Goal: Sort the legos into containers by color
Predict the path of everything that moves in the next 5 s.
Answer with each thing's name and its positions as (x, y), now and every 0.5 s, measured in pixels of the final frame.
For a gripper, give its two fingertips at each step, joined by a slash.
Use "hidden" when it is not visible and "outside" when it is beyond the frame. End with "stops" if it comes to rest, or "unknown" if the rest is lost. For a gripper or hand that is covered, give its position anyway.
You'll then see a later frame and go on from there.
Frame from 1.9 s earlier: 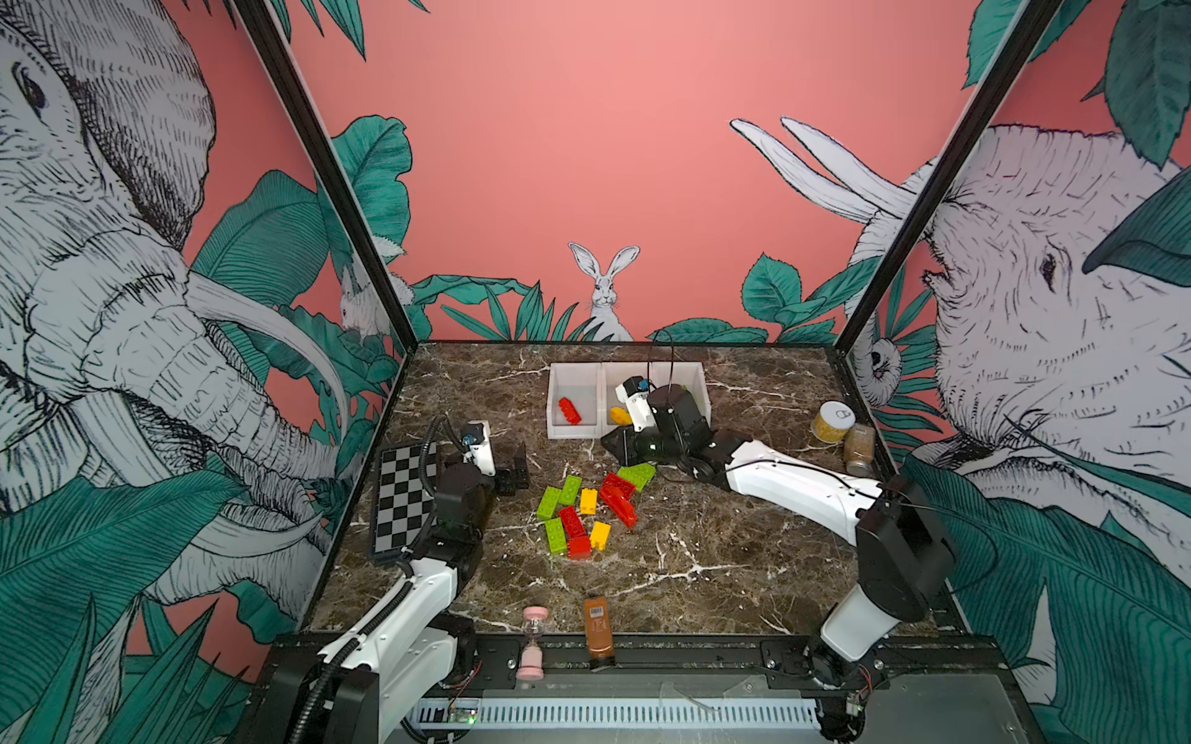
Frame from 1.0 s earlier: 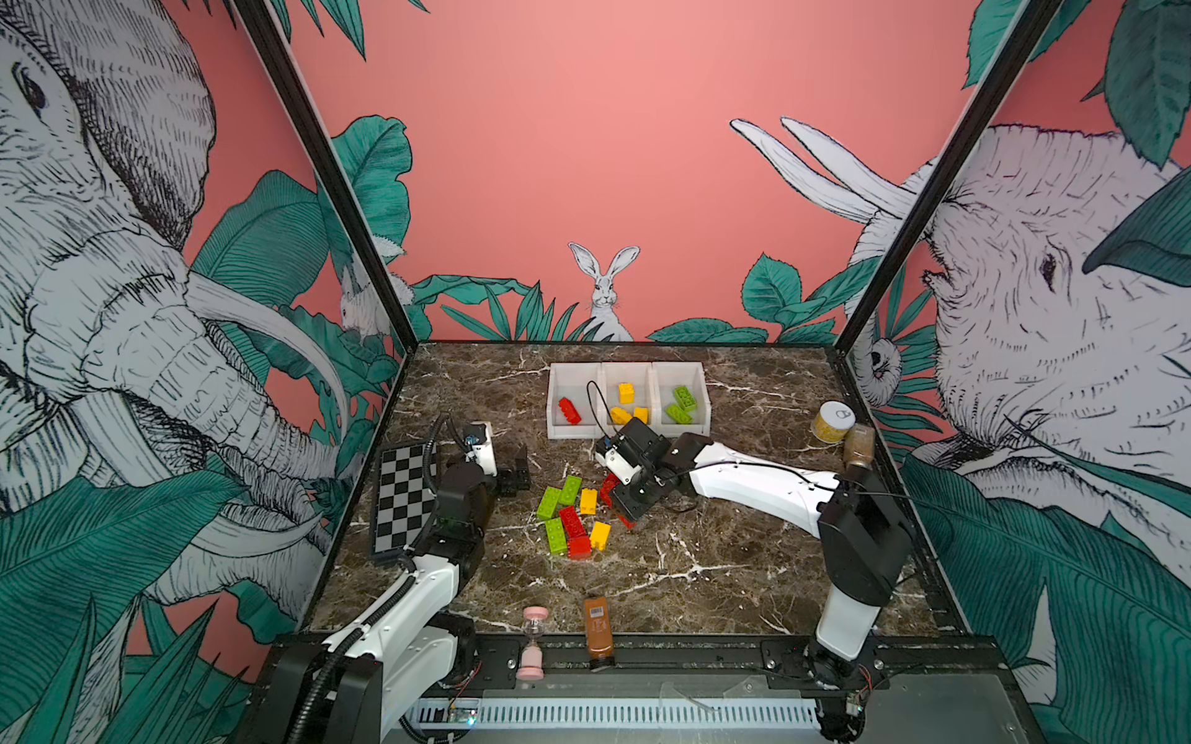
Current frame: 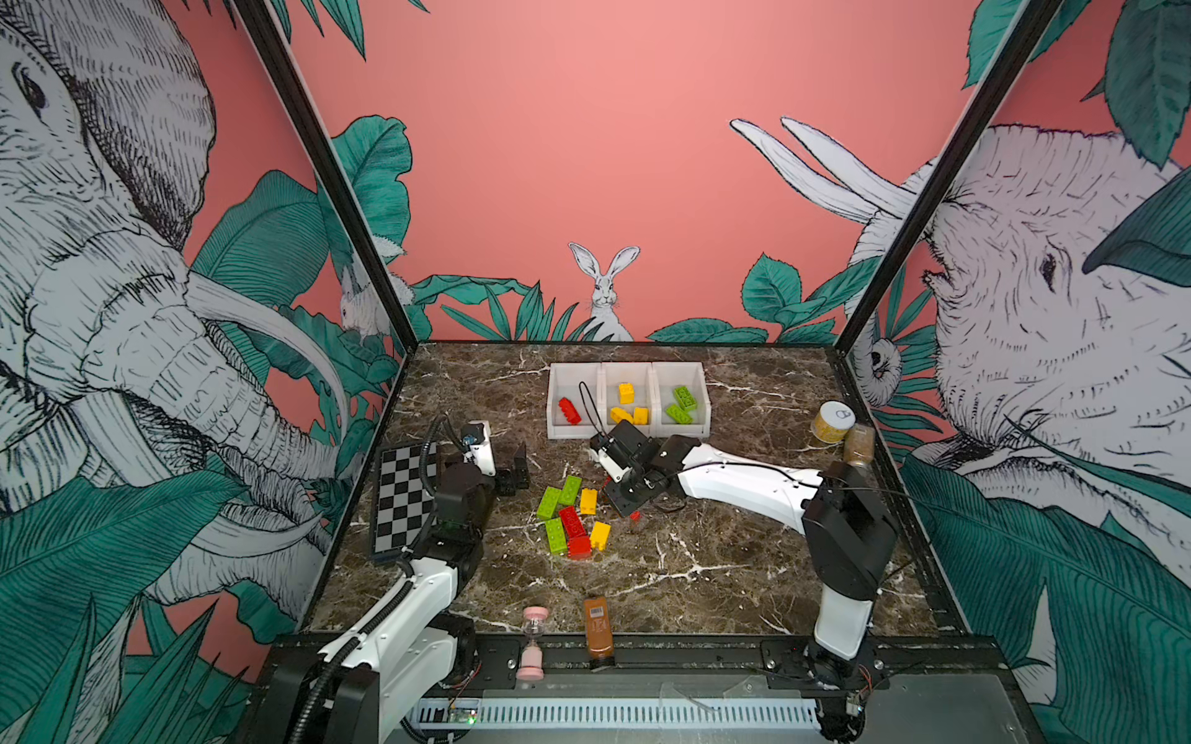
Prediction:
red arch lego: (620, 502) (608, 461) hidden hidden hidden (581, 396) stops
yellow lego brick: (599, 536) (599, 536) (599, 536) (599, 536) (599, 536) (599, 536) (599, 536) hidden hidden hidden (616, 432)
robot's right gripper: (613, 499)/(617, 496) (603, 463)/(603, 462) (575, 408)/(575, 408) (563, 400)/(566, 398) (565, 420)/(580, 412) (591, 495)/(607, 476) (596, 544)/(610, 518) (595, 549)/(609, 523) (596, 549)/(607, 529) (602, 536)/(611, 522) (609, 441)/(622, 433)

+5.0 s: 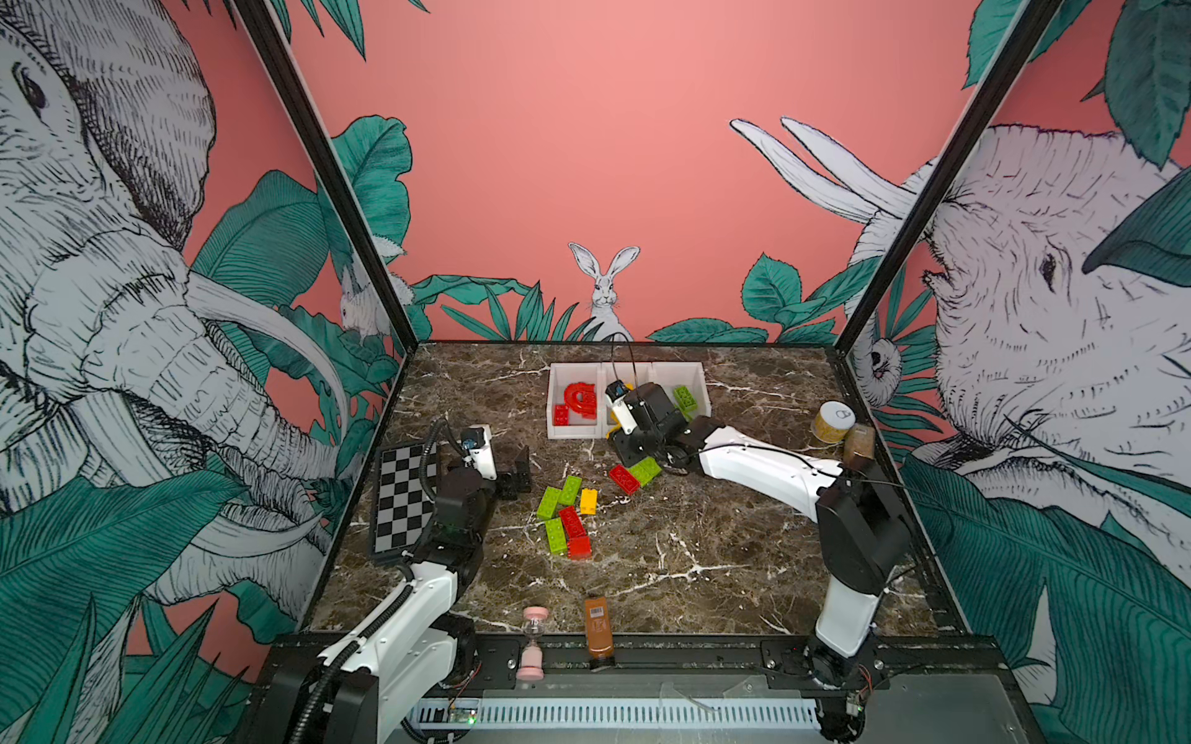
yellow lego brick: (616, 432) hidden hidden hidden (625, 389) (625, 389) (625, 389) (625, 389) (625, 389) hidden hidden
small yellow lego brick: (588, 500) (588, 500) (588, 500) (588, 500) (588, 500) (588, 500) hidden hidden hidden (616, 411) hidden
robot's right gripper: (609, 441)/(623, 433) (611, 403)/(626, 398) (610, 399)/(631, 393) (604, 425)/(627, 416) (580, 493)/(603, 479) (575, 500)/(599, 486) (573, 502)/(596, 489) (579, 507)/(597, 496) (594, 501)/(605, 495) (612, 440)/(624, 436) (614, 401)/(625, 398)

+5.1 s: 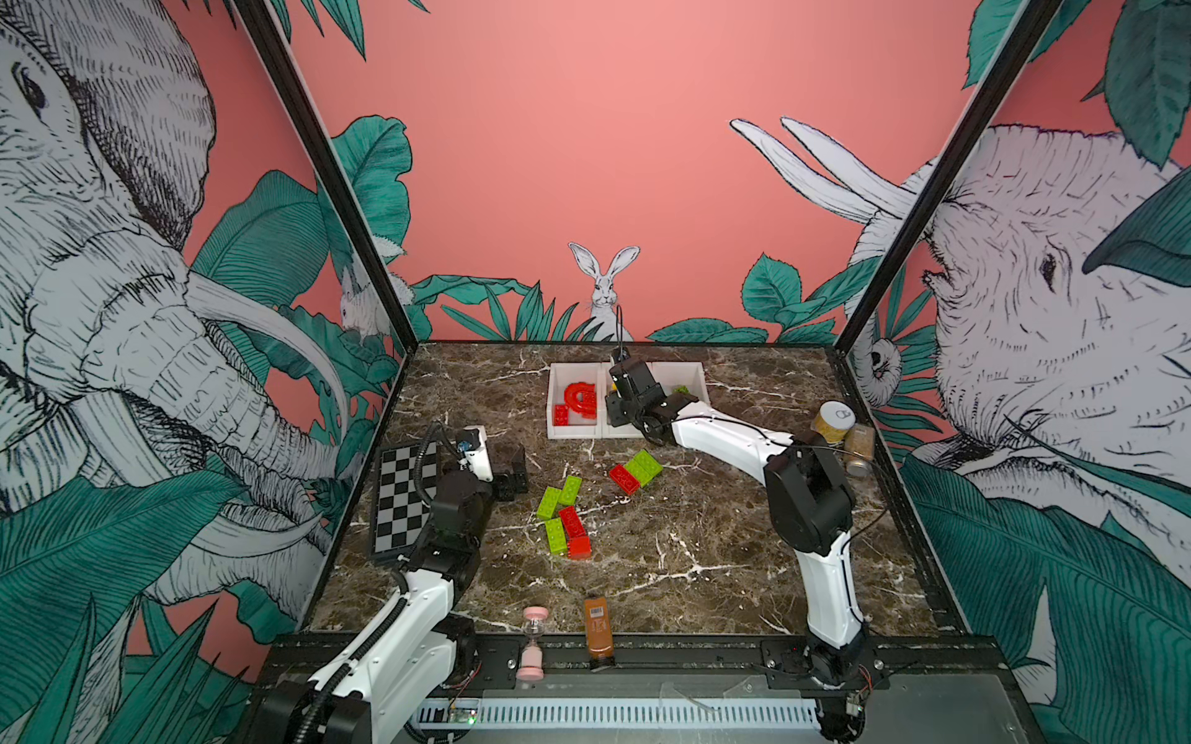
robot's right gripper: (613, 399)/(624, 396) (609, 400)/(630, 395) (604, 443)/(625, 433) (604, 473)/(623, 462) (602, 490)/(621, 478) (596, 506)/(614, 495) (603, 497)/(622, 484) (607, 499)/(620, 490) (610, 492)/(619, 485) (575, 427)/(585, 421) (567, 396)/(577, 392)

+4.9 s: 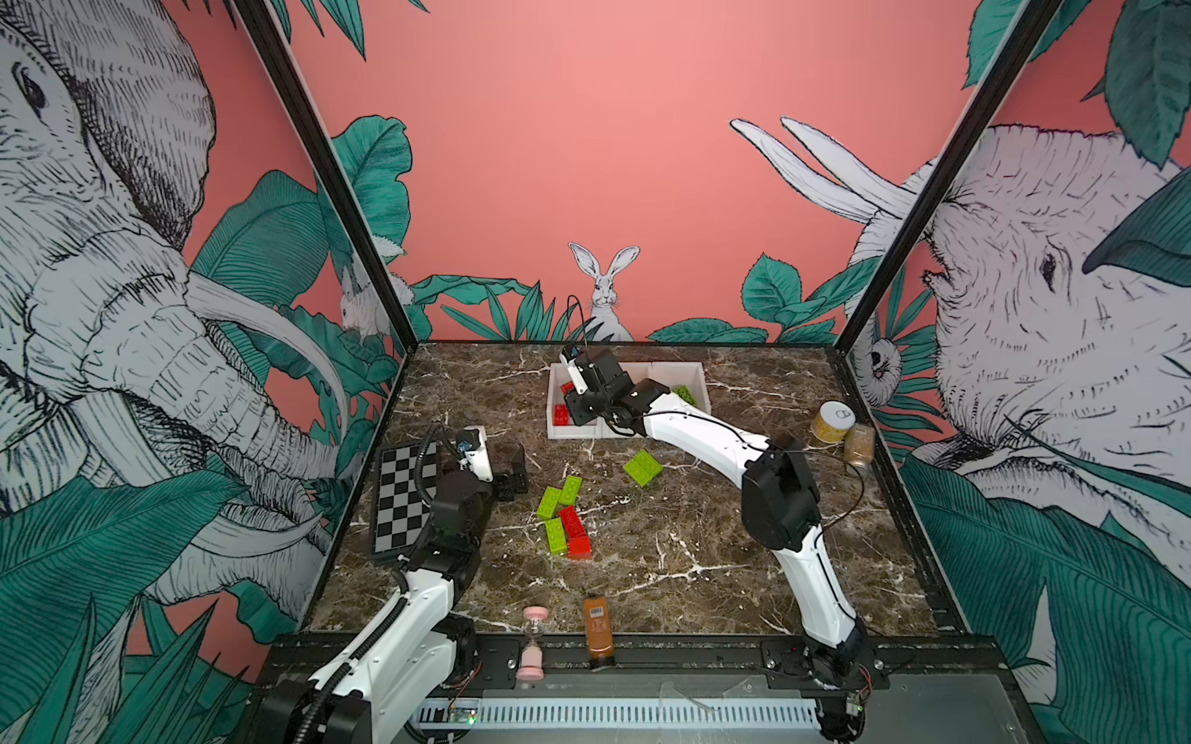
long red lego brick: (571, 523) (571, 523) (571, 523) (571, 523) (571, 523) hidden hidden hidden (588, 482) hidden hidden
robot's right gripper: (567, 399)/(577, 395) (565, 392)/(575, 388) (560, 400)/(579, 392) (567, 473)/(587, 462) (560, 521)/(579, 507) (564, 530)/(581, 517) (570, 526)/(581, 518) (578, 520)/(588, 513) (583, 461)/(593, 456) (572, 408)/(583, 404) (570, 397)/(580, 393)

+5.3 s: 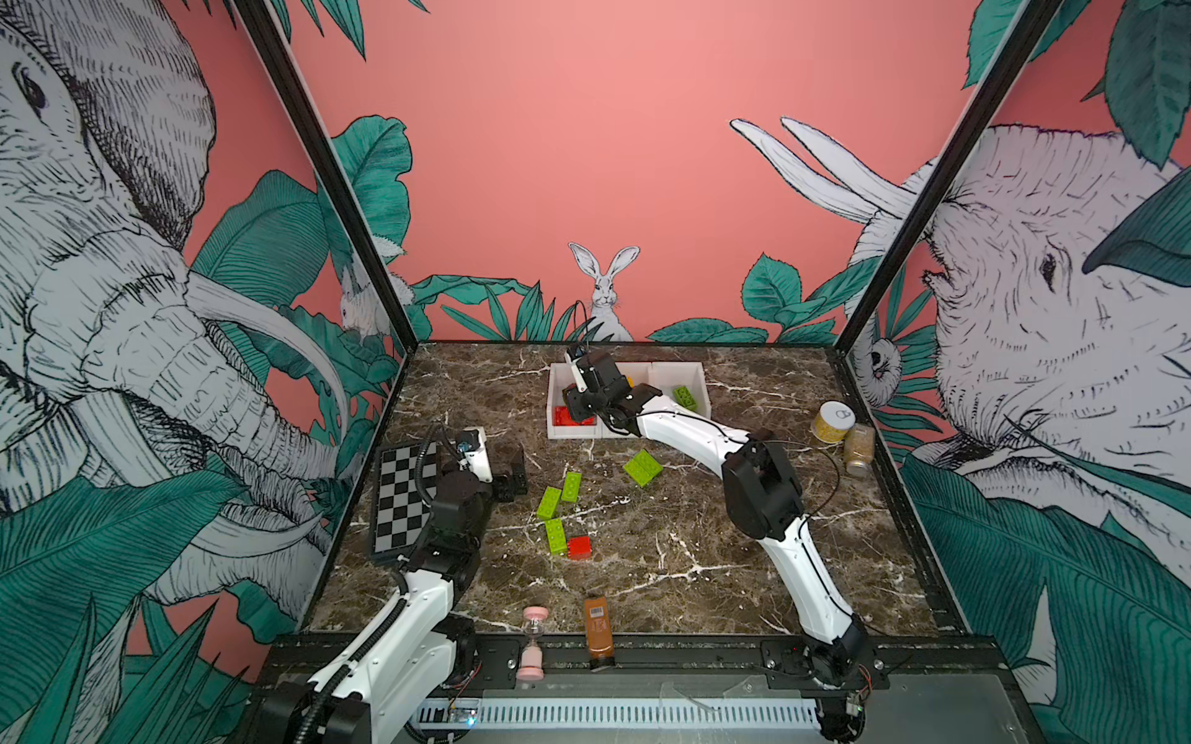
square red lego brick: (579, 547) (579, 547) (579, 547) (579, 547) (579, 547) (577, 546) (574, 544) (572, 534) (576, 471) (573, 413) hidden
robot's right gripper: (563, 397)/(583, 390) (578, 452)/(595, 433) (575, 529)/(585, 500) (574, 546)/(583, 517) (571, 552)/(578, 525) (568, 560)/(575, 533) (574, 563)/(582, 537) (573, 549)/(577, 535) (571, 465)/(579, 455) (564, 401)/(574, 395) (560, 391)/(579, 381)

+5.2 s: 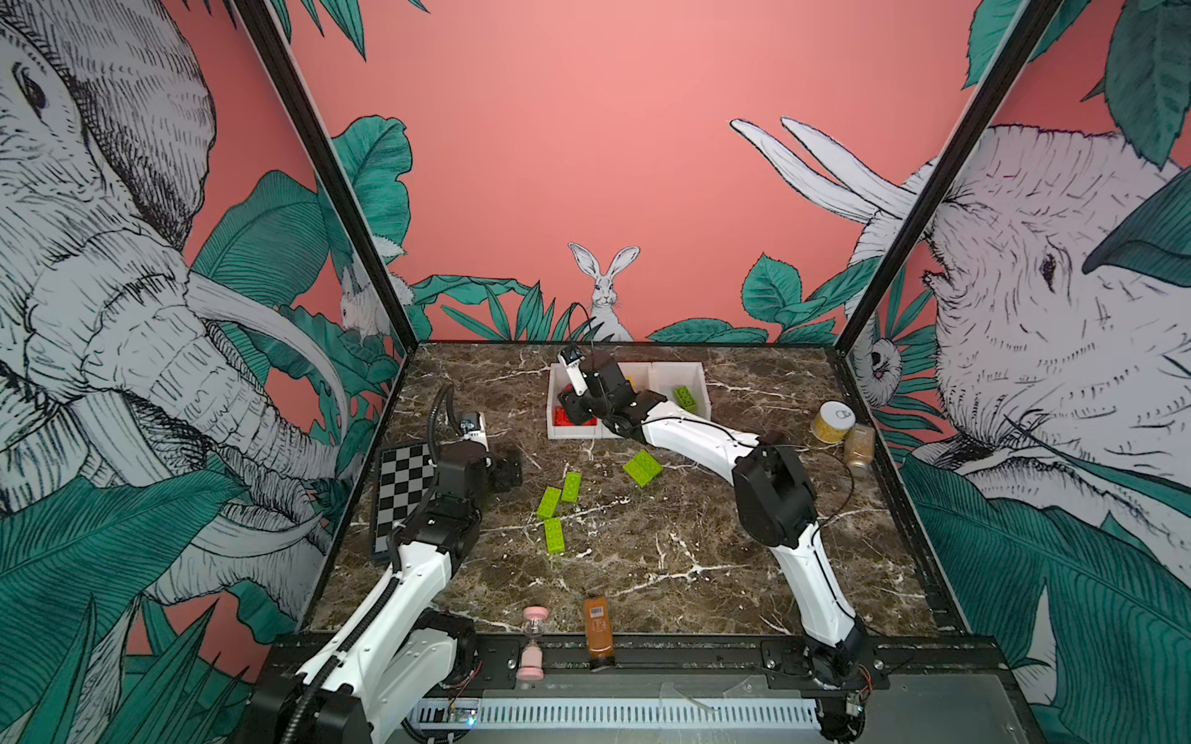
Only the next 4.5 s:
long green lego brick: (555, 536) (555, 536) (555, 536) (555, 536) hidden hidden hidden hidden (670, 409) (670, 409)
robot's left gripper: (470, 453)/(514, 448) (507, 505)/(547, 505) (531, 520)/(565, 522) (541, 535)/(565, 537) (548, 534)/(561, 536) (607, 432)/(621, 436) (671, 387)/(683, 393) (677, 387)/(695, 398) (626, 388)/(656, 405) (524, 470)/(558, 478)
robot's right gripper: (559, 397)/(580, 386) (658, 397)/(690, 379) (722, 446)/(757, 436) (733, 452)/(769, 445) (735, 457)/(771, 451) (741, 471)/(777, 466) (742, 483)/(777, 481) (741, 485)/(775, 483) (736, 486)/(771, 483) (721, 481)/(754, 476)

